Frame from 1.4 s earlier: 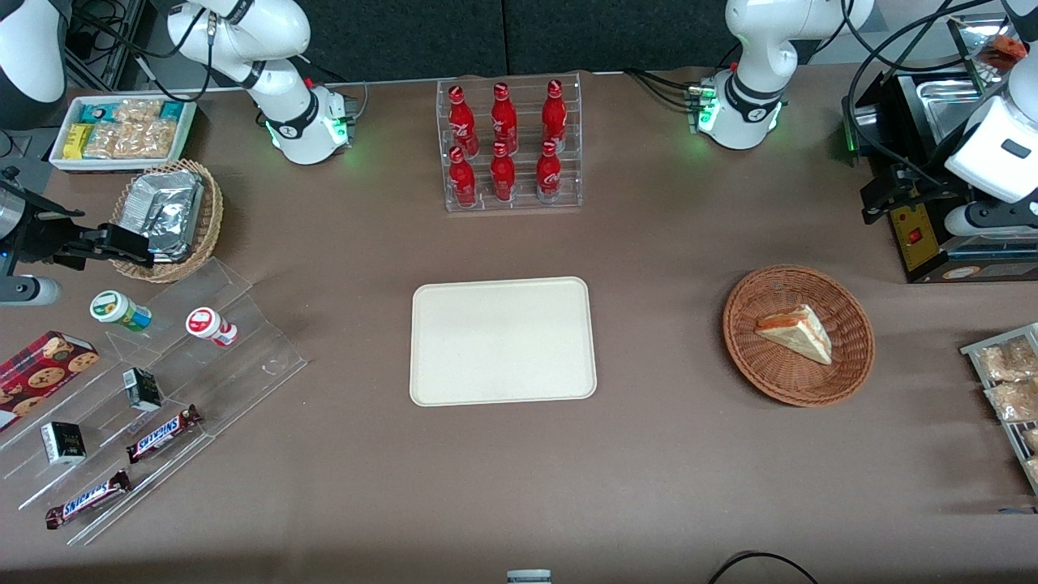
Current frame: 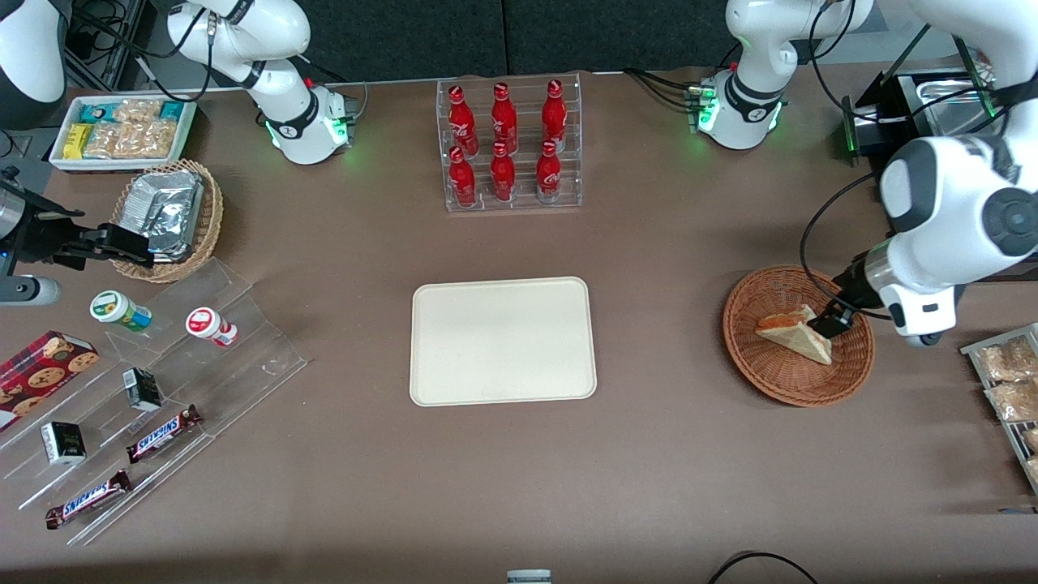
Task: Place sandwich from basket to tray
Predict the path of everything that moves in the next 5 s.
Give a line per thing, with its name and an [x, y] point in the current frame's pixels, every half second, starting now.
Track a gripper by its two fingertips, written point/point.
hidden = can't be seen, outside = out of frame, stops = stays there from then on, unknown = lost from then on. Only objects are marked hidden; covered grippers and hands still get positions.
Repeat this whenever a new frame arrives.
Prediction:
triangular sandwich: [798, 333] [798, 333] [798, 333] [790, 339] [784, 335] [681, 328] hidden [534, 337] [524, 334] stops
gripper: [813, 325]/[835, 285] [801, 340]/[816, 300] [802, 353]/[813, 314] [790, 355]/[798, 331] [793, 344]/[801, 331] [686, 330]/[695, 324] [566, 336]/[575, 332] [534, 333]/[543, 332] [523, 332]/[532, 332] [504, 332]/[540, 331] [523, 316]/[572, 314]

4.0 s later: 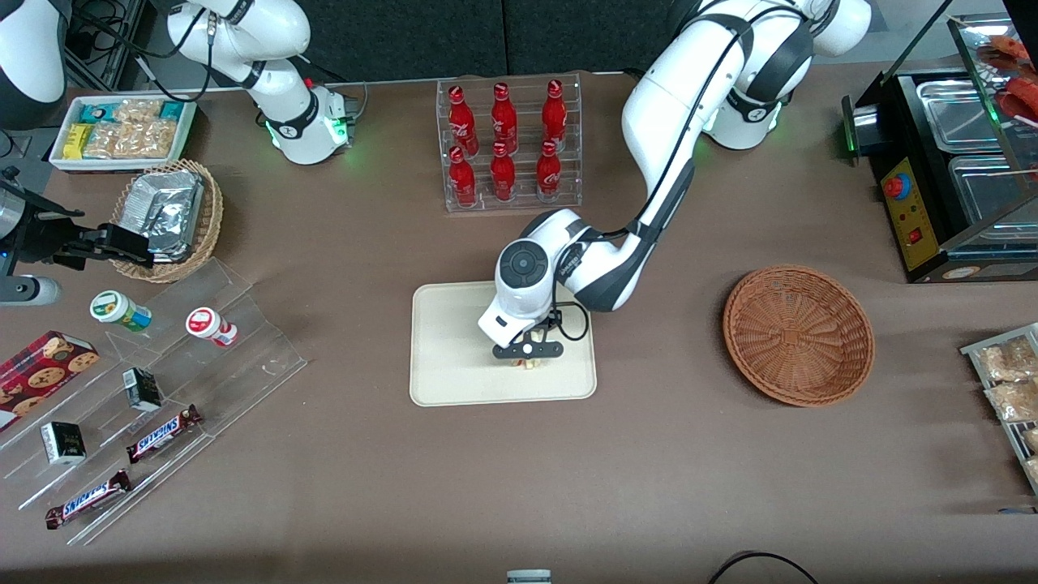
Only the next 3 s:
gripper: [523, 332]/[532, 331] [505, 333]/[539, 331] [519, 317]/[568, 315] [621, 282]/[677, 284] [744, 241]/[802, 247] [823, 209]/[886, 213] [854, 184]/[923, 184]

